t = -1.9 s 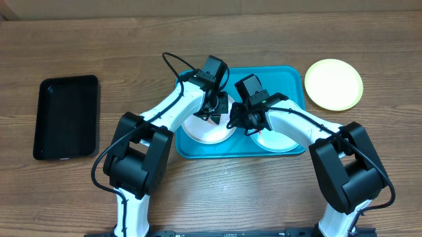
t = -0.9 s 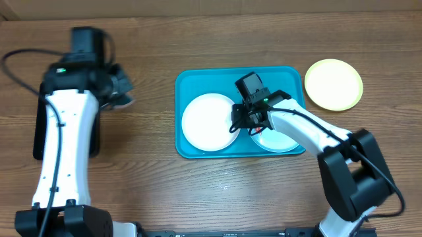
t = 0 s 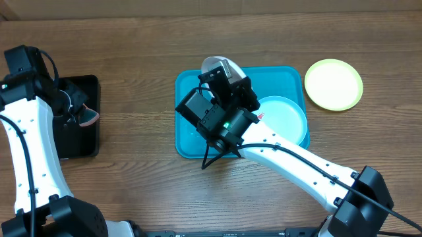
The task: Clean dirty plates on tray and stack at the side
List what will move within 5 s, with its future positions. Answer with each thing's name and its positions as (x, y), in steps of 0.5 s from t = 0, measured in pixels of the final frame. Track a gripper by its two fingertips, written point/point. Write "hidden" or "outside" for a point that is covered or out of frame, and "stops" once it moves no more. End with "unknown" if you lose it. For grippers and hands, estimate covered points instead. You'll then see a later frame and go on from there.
pale pink plate: (225, 81) (226, 82) (227, 83) (247, 82) (313, 74) (331, 82) stops
light blue plate: (277, 124) (277, 124) (277, 124) (277, 124) (277, 124) (277, 124) (277, 124) (277, 124) (275, 124) (256, 125) (251, 126)
robot's left gripper: (81, 109)/(81, 109) (81, 109)/(82, 109) (82, 109)/(82, 109) (82, 109)/(82, 109) (81, 108)/(82, 108) (81, 107)/(81, 107) (81, 107)/(81, 106) (85, 106)/(85, 105) (85, 105)/(85, 105) (84, 105)/(85, 105) (89, 106)/(89, 106)
robot's right gripper: (251, 81)/(251, 81) (249, 82)/(249, 82) (253, 79)/(253, 79) (277, 77)/(278, 77) (347, 86)/(347, 86) (360, 83)/(368, 92) (314, 85)/(327, 91) (283, 100)/(296, 99) (288, 106)/(298, 104) (266, 116)/(278, 116) (275, 135)/(282, 137)

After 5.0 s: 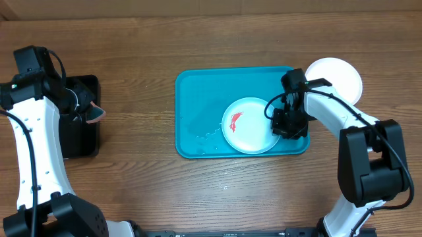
light blue plate: (252, 126) (238, 123) (227, 119) (227, 117) (225, 120) (222, 120) (220, 121) (220, 123) stops
green and pink sponge: (94, 113) (123, 111) (178, 111) (210, 109) (212, 113) (212, 115) (214, 117) (216, 124) (204, 128) (207, 123) (227, 128)
robot's left gripper: (88, 106)/(89, 106) (111, 102)/(111, 102) (183, 116)/(184, 116) (210, 108)/(210, 108) (210, 113)/(210, 113) (210, 115)/(210, 115) (212, 114)/(213, 114) (217, 124)/(217, 124) (199, 125)/(200, 125) (210, 117)/(210, 117) (232, 128)/(232, 128)
robot's right gripper: (275, 135)/(282, 137) (263, 132)/(263, 132) (255, 129)/(255, 129) (253, 125)/(254, 126) (253, 123)/(262, 128) (248, 129)/(248, 129) (248, 126)/(249, 127) stops

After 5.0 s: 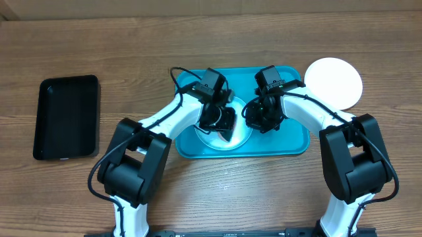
light blue plate: (224, 122) (222, 121) (221, 120) (232, 107) (239, 87) (243, 80) (243, 80) (257, 72) (294, 63) (337, 68) (337, 78)
green and pink sponge: (227, 128) (210, 126) (194, 94) (124, 102) (86, 116) (82, 128) (81, 127) stops
robot's left gripper: (232, 128)/(232, 128) (209, 122)/(209, 122) (190, 87)/(191, 87) (110, 97)/(110, 97) (73, 107)/(73, 106) (78, 120)/(78, 120) (68, 133)/(89, 114) (50, 112)/(74, 87) (53, 113)/(77, 88) stops
robot's right gripper: (250, 126)/(251, 126) (249, 126)/(251, 126) (250, 125)/(250, 125) (262, 96)/(262, 96) (261, 79)/(261, 79) (264, 72)/(264, 72) (262, 73)/(262, 73) (264, 76)/(264, 76) (330, 69)/(330, 69) (367, 87)/(367, 87) (355, 83)/(371, 100)

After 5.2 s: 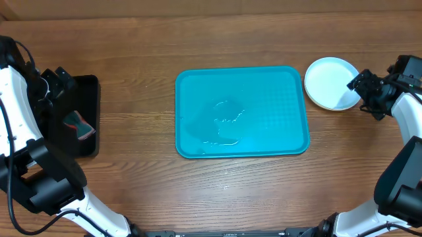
robot's right gripper: (350, 84)/(369, 105) (346, 94)/(369, 118) (334, 114)/(356, 141) (329, 109)/(353, 132) (299, 131)/(330, 134) (307, 135)/(337, 137) (306, 131)/(334, 132) (312, 129)/(340, 134) (314, 129)/(344, 135) stops

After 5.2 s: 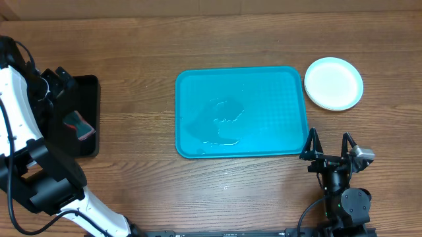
robot's left gripper: (54, 113)/(77, 88) (54, 113)/(77, 88) (55, 110)/(80, 85) (53, 88)/(89, 67) (72, 112)/(115, 100) (89, 140)/(132, 134) (105, 140)/(144, 145) (114, 129)/(152, 137) (111, 131)/(149, 135) (104, 143)/(137, 136) (102, 143)/(137, 137)

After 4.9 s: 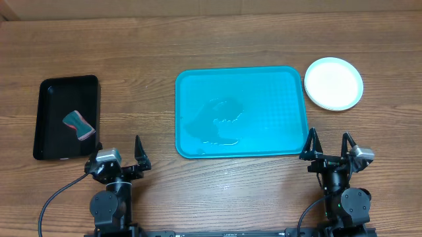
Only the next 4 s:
robot's right gripper: (312, 130)/(344, 134) (312, 130)/(344, 134) (313, 130)/(344, 134) (312, 130)/(344, 134) (313, 130)/(344, 134) (316, 130)/(352, 134) stops

